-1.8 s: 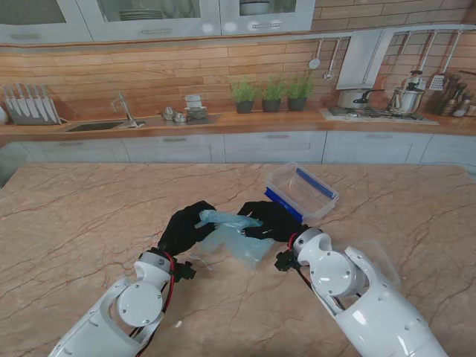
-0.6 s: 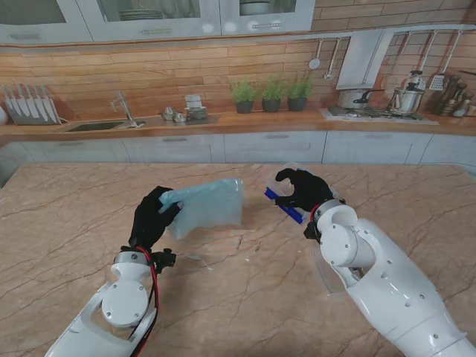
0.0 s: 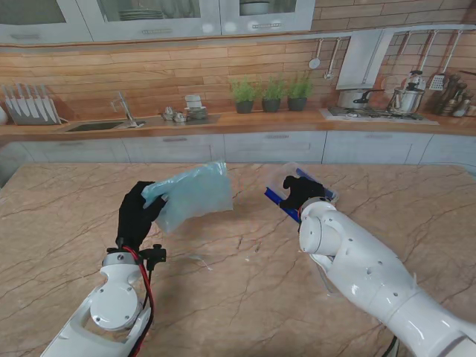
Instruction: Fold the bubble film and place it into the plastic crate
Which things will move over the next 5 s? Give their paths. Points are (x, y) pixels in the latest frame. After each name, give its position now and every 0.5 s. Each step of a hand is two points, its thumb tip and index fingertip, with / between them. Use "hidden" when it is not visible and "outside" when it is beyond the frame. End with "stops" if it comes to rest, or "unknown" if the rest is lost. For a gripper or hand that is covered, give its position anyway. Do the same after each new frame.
light blue bubble film: (193, 193) (190, 193) (189, 192) (189, 192) (188, 193) (197, 195) (225, 198) (237, 202) (246, 205) (246, 209) (246, 211)
clear plastic crate with blue latches: (300, 193) (288, 193) (253, 213) (245, 220) stops
left black robot hand: (165, 197)/(155, 183) (164, 196)/(152, 181) (162, 196)/(150, 182) (162, 196)/(150, 182) (162, 196)/(151, 182) (171, 197)/(161, 183) (200, 195)/(188, 181) (220, 193)/(207, 178) (234, 195)/(221, 180) (235, 199)/(222, 184) (234, 204)/(224, 189)
right black robot hand: (280, 205)/(285, 187) (278, 210)/(275, 194) (253, 229)/(245, 216) (245, 241)/(237, 228) (246, 240)/(241, 226) (271, 225)/(270, 205) (309, 227)/(312, 205) (306, 226)/(309, 205) (307, 225)/(312, 204) (300, 225)/(305, 205) (293, 225)/(296, 205)

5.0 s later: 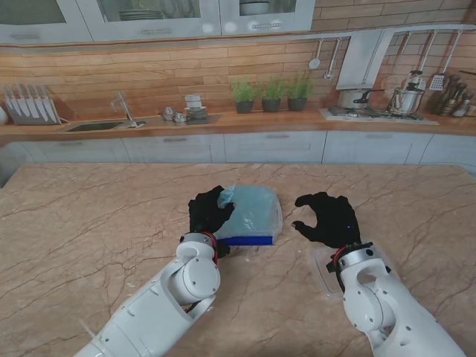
left black robot hand: (234, 205)/(224, 189) (232, 208)/(226, 192) (231, 215)/(230, 196) (231, 219)/(232, 199) (229, 219)/(231, 199) (228, 221)/(230, 200) (232, 220)/(232, 200) (233, 213)/(229, 195) (229, 200)/(220, 187) (228, 206)/(224, 200) (228, 212)/(228, 206)
right black robot hand: (293, 225)/(296, 205) (274, 220)/(275, 202) (254, 213)/(254, 197) (245, 216)/(242, 207) (240, 216)/(238, 207) (239, 214)/(236, 200) (238, 212)/(235, 202) (237, 213)/(235, 205) (237, 219)/(235, 211) (234, 224)/(232, 215) (232, 227)/(232, 213)

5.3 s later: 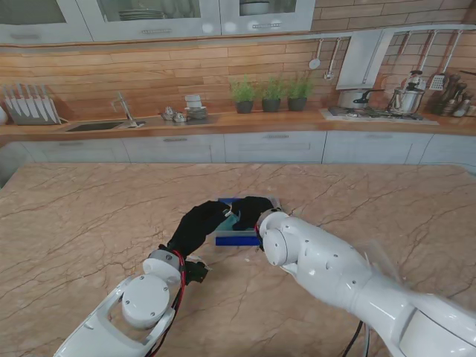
clear plastic lid with blue label: (354, 269) (354, 269) (354, 269) (354, 269) (354, 269) (354, 269) (348, 269) (335, 270) (309, 282) (291, 288) (275, 290)
left black robot hand: (228, 213)/(230, 208) (227, 213)/(228, 208) (223, 211)/(224, 206) (217, 229)/(215, 230) (213, 247)/(208, 254) (213, 254)/(207, 263) (214, 254)/(208, 262) (218, 255)/(211, 264) (231, 265)/(221, 276) (231, 269)/(219, 281) (228, 273)/(213, 286)
right black robot hand: (233, 227)/(233, 212) (237, 223)/(234, 208) (234, 213)/(233, 196) (283, 212)/(287, 198) (340, 226)/(351, 216) (373, 250)/(390, 243) (367, 258)/(385, 251) (351, 264)/(369, 255) (328, 275)/(342, 264) (312, 283)/(329, 272) (297, 286)/(316, 277)

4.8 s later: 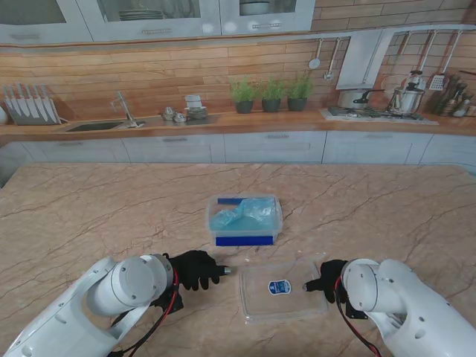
clear plastic lid with blue label: (282, 291) (266, 290) (254, 289) (249, 286) (249, 286) (248, 286) (248, 286) (248, 284) (246, 277) (243, 260) (241, 234)
left black robot hand: (229, 270)/(216, 283) (226, 276)/(208, 290) (229, 271)/(207, 289) (221, 267)/(202, 286) (220, 262)/(201, 282) (224, 259)/(203, 281) (223, 259)/(204, 281) (220, 257)/(203, 279) (217, 251)/(200, 273) (214, 234)/(198, 256) (213, 206)/(197, 229)
right black robot hand: (304, 287)/(323, 277) (289, 285)/(307, 277) (277, 283)/(295, 277) (273, 279)/(291, 274) (273, 273)/(292, 271) (267, 271)/(288, 272) (268, 270)/(289, 273) (268, 268)/(289, 272) (267, 259)/(288, 267) (266, 240)/(287, 253) (264, 214)/(284, 230)

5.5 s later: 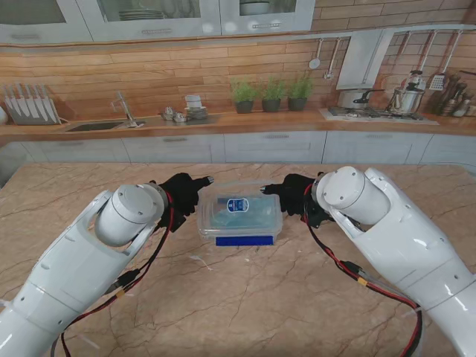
light blue bubble film: (245, 216) (245, 216) (245, 216) (245, 216) (244, 216) (244, 216) (243, 216) (243, 216) (243, 216) (243, 221) (243, 232)
clear plastic crate with blue latches: (244, 220) (244, 220) (244, 220) (244, 220) (243, 220) (243, 220) (242, 220) (242, 220) (242, 221) (241, 225) (242, 233)
clear plastic lid with blue label: (239, 210) (241, 209) (243, 208) (244, 208) (243, 210) (243, 212) (242, 213) (242, 213) (242, 214) (242, 219) (242, 229)
left black robot hand: (213, 179)/(197, 203) (215, 178)/(200, 202) (217, 178)/(203, 201) (219, 178)/(205, 201) (217, 182)/(204, 203) (216, 187)/(202, 205) (213, 191)/(200, 207) (207, 195)/(196, 211) (208, 209)/(200, 229) (213, 216)/(205, 239) (213, 222)/(204, 244)
right black robot hand: (262, 190)/(282, 207) (263, 190)/(282, 208) (264, 191)/(283, 209) (265, 192)/(283, 210) (268, 196)/(284, 213) (271, 200)/(285, 217) (273, 201)/(286, 215) (272, 187)/(283, 196) (258, 184)/(266, 191) (257, 192)/(267, 201) (263, 209)/(275, 219)

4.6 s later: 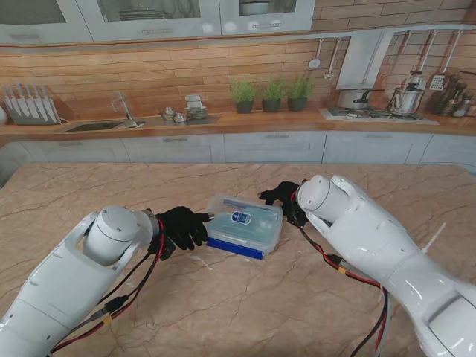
light blue bubble film: (243, 224) (243, 235) (242, 242) stops
clear plastic crate with blue latches: (242, 227) (242, 236) (241, 242) stops
clear plastic lid with blue label: (242, 221) (242, 231) (241, 238) (240, 240) (240, 240) (240, 240) (238, 238) (239, 238) stops
left black robot hand: (213, 216)/(205, 240) (213, 225)/(204, 245) (211, 227)/(197, 241) (215, 232)/(198, 243) (221, 234)/(203, 245) (223, 233)/(204, 245) (222, 232)/(203, 244) (223, 233)/(204, 244) stops
right black robot hand: (259, 195)/(269, 204) (264, 214)/(277, 225) (265, 231)/(278, 244) (264, 228)/(278, 244) (259, 220)/(274, 238) (251, 220)/(268, 238) (245, 216)/(265, 237) (246, 216)/(268, 234) (248, 216)/(272, 231) (249, 218)/(274, 228) (250, 218)/(270, 221)

